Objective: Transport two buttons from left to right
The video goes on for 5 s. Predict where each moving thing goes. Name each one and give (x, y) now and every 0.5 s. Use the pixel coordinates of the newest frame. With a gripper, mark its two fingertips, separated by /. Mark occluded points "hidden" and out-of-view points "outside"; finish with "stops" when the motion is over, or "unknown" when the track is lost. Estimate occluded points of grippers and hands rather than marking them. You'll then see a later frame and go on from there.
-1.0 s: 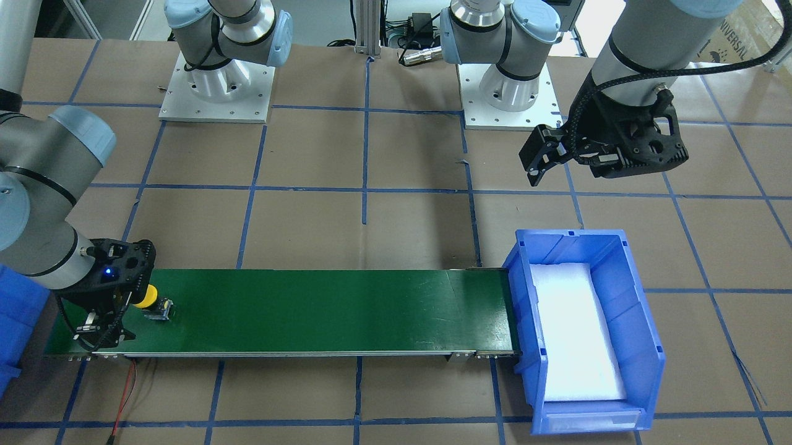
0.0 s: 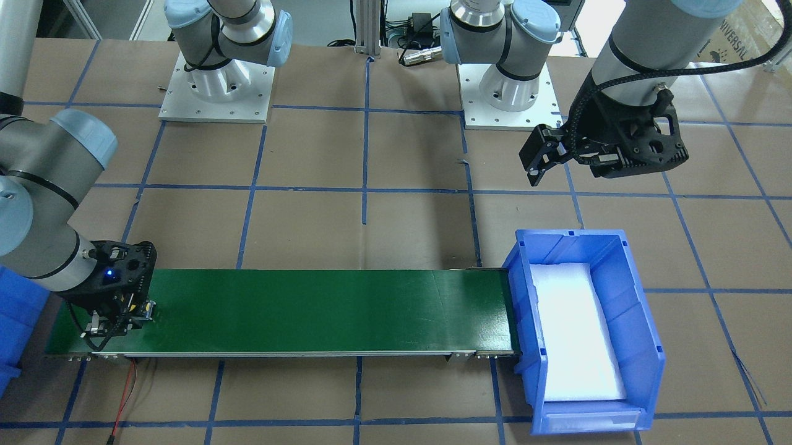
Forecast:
robot's right gripper: (145, 296)/(136, 329) (92, 301)/(84, 320) outside outside outside outside outside (107, 227)/(49, 276) (141, 233)/(74, 265) (144, 235)/(75, 260) (159, 235)/(90, 254)

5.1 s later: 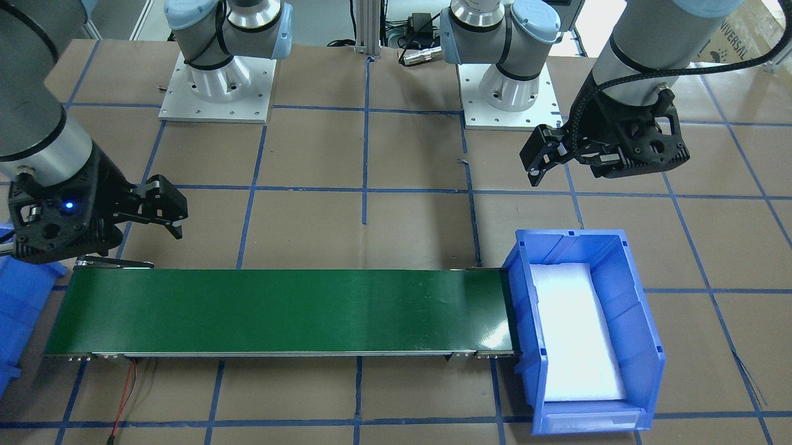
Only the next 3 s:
robot's right gripper: (174, 233)/(105, 249) (205, 205)/(137, 214) (212, 202)/(146, 211) stops

